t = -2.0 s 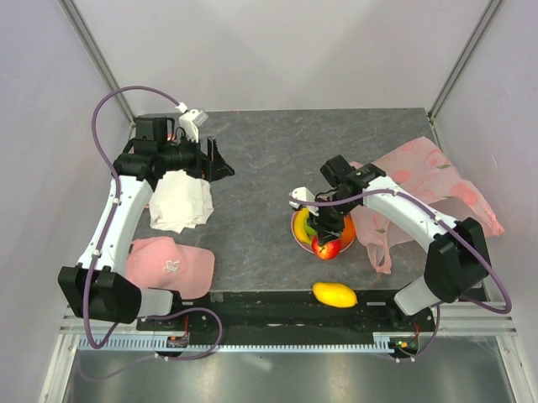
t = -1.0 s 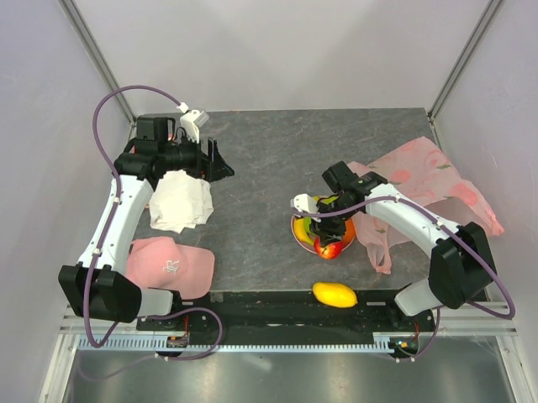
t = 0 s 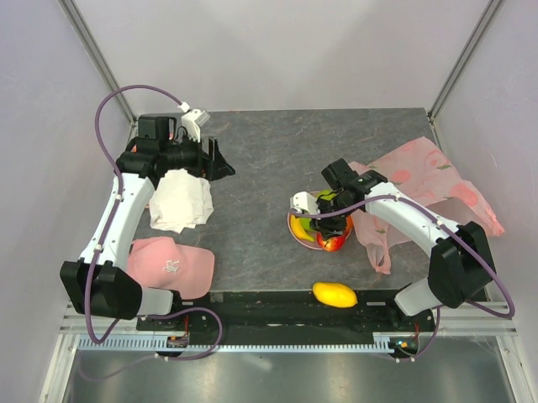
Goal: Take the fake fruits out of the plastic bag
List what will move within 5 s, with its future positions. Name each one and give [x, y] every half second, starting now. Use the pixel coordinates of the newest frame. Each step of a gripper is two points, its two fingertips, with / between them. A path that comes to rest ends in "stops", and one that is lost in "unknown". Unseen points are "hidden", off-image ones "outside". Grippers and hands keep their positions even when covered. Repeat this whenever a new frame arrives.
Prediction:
yellow mango: [335, 295] [335, 295] [335, 295] [335, 295] [335, 295] [335, 295] [338, 295] [307, 245] [320, 200] [326, 199] [326, 198]
robot's right gripper: [323, 237]/[321, 226] [322, 235]/[321, 221] [315, 223]/[316, 196] [325, 239]/[333, 213] [335, 260]/[334, 228] [328, 300]/[319, 271] [336, 309]/[330, 282] [292, 261]/[291, 243] [315, 202]/[321, 186] [320, 203]/[327, 189] [318, 209]/[329, 187]

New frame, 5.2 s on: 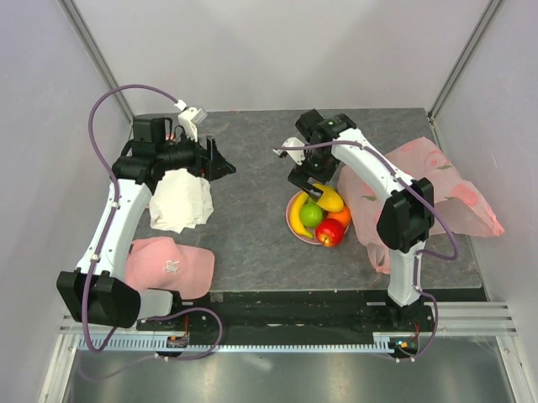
pink plastic bag: [416, 197] [416, 197] [416, 198] [416, 198] [411, 192] [411, 180] [408, 196] [413, 192] [417, 173] [416, 188] [412, 197]
robot's left gripper: [219, 160]/[235, 168] [229, 155]/[243, 164] [302, 191]/[309, 208] [303, 178]/[312, 196] [302, 178]/[312, 196] [300, 161]/[314, 181] [351, 189]/[361, 218] [385, 209]/[391, 228] [376, 128]/[376, 128] [307, 78]/[319, 89] [283, 122]/[295, 137]
robot's right gripper: [315, 200]/[328, 178] [370, 174]/[392, 155] [398, 227]/[420, 209] [385, 226]/[405, 218] [390, 196]/[393, 196] [368, 117]/[368, 117] [405, 118]/[423, 120] [424, 127]/[447, 129] [424, 121]/[445, 125] [413, 114]/[435, 114] [411, 205]/[433, 208]

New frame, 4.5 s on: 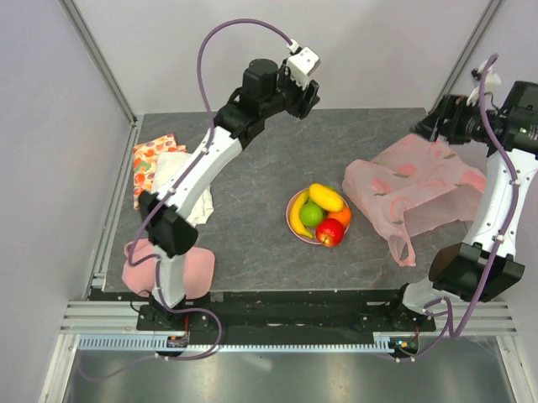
pink plastic bag: [416, 190] [411, 197] [408, 203] [407, 202] [406, 202] [404, 202] [398, 182] [390, 182] [381, 174] [354, 135] [321, 148]
bumpy green fruit: hidden hidden hidden hidden hidden hidden hidden hidden hidden [356, 165] [317, 173]
robot's left gripper: [307, 86]/[320, 98] [282, 127]/[295, 141] [281, 137]/[293, 151] [283, 142]/[294, 156] [282, 144]/[293, 159] [285, 159]/[296, 174] [329, 169]/[347, 188] [361, 172]/[383, 190] [369, 183]/[369, 183] [314, 91]/[314, 91] [269, 83]/[269, 83]
robot's right gripper: [412, 128]/[434, 128] [409, 212]/[431, 215] [399, 227]/[422, 229] [416, 226]/[437, 206] [457, 238]/[477, 212] [461, 220]/[467, 216] [412, 129]/[412, 129] [392, 131]/[392, 131] [391, 131]/[391, 131] [376, 97]/[376, 97] [321, 77]/[321, 77]

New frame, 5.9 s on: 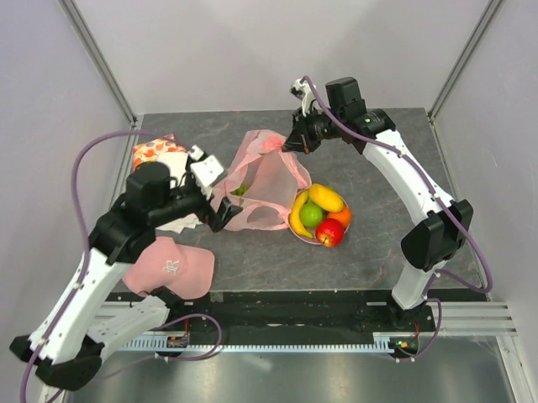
pink plastic bag: [262, 183] [261, 185] [259, 186] [247, 198] [241, 221] [238, 230] [237, 225] [240, 221] [235, 215] [227, 210] [228, 215]
bumpy green fruit: [240, 191] hidden hidden [235, 206] hidden hidden hidden hidden hidden hidden hidden
robot's left gripper: [223, 179]/[243, 206] [280, 195]/[283, 227] [258, 228]/[258, 228] [212, 262]/[212, 262] [195, 268]/[195, 268] [192, 270]/[192, 270] [207, 254]/[207, 254] [204, 250]/[204, 250] [198, 246]/[198, 246] [187, 256]/[187, 256] [185, 253]/[185, 253]
robot's right gripper: [283, 148]/[283, 148] [284, 145]/[284, 145] [287, 143]/[287, 143] [270, 168]/[277, 159] [247, 200]/[247, 192] [243, 239]/[242, 232] [242, 266]/[240, 259] [233, 247]/[234, 244] [220, 229]/[225, 223] [207, 220]/[216, 213] [227, 249]/[234, 241]

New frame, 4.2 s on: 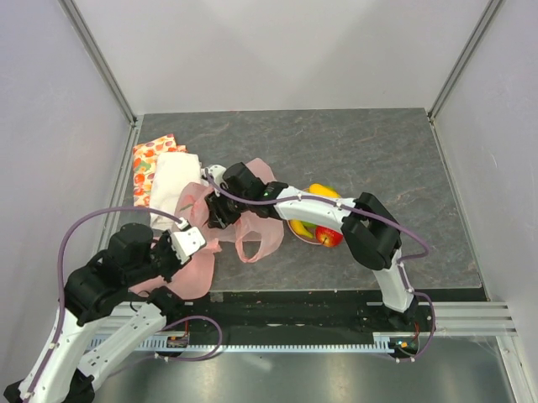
dark purple round fruit: hidden [214, 222] hidden hidden hidden [228, 202] [270, 191] [302, 201] hidden hidden hidden
robot's left gripper: [193, 252]/[193, 252] [184, 256]/[184, 256] [186, 252]/[186, 252] [190, 243]/[190, 243] [193, 239]/[193, 239] [199, 233]/[199, 233] [203, 219]/[203, 219] [165, 208]/[165, 208] [157, 199]/[157, 199] stops
robot's right gripper: [210, 224]/[217, 217] [216, 217]/[225, 211] [222, 245]/[231, 234] [206, 224]/[218, 212] [207, 227]/[220, 214] [226, 212]/[232, 201] [256, 214]/[257, 202] [313, 215]/[319, 202] [299, 237]/[303, 223] [305, 244]/[306, 229] [304, 247]/[301, 231]

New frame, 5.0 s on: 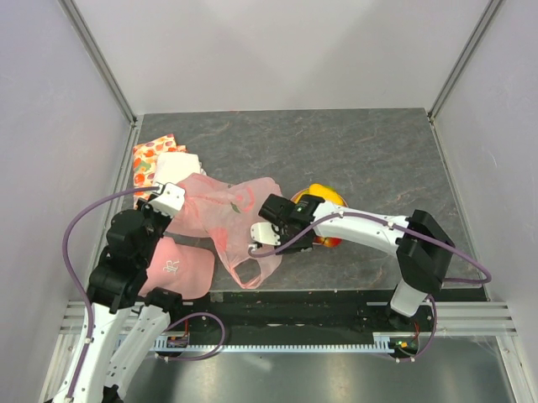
pink plastic bag: [231, 221] [231, 221] [231, 219] [230, 218] [228, 214] [225, 202] [205, 202] [204, 210] [204, 214] stops
robot's left gripper: [156, 200]/[156, 200] [158, 202]/[158, 202] [158, 203]/[158, 203] [159, 203]/[159, 203] [162, 196]/[162, 196] [144, 175]/[144, 175] [106, 165]/[106, 165] [111, 169]/[111, 169] [115, 168]/[115, 168] [120, 168]/[120, 168] [126, 168]/[126, 168]
robot's right gripper: [304, 247]/[301, 231] [312, 243]/[305, 229] [315, 239]/[306, 226] [318, 244]/[302, 220] [300, 218]/[288, 189] [286, 236]/[287, 208] [277, 248]/[281, 226] [272, 243]/[278, 222] [283, 247]/[285, 230] [281, 244]/[277, 228] [312, 241]/[305, 226]

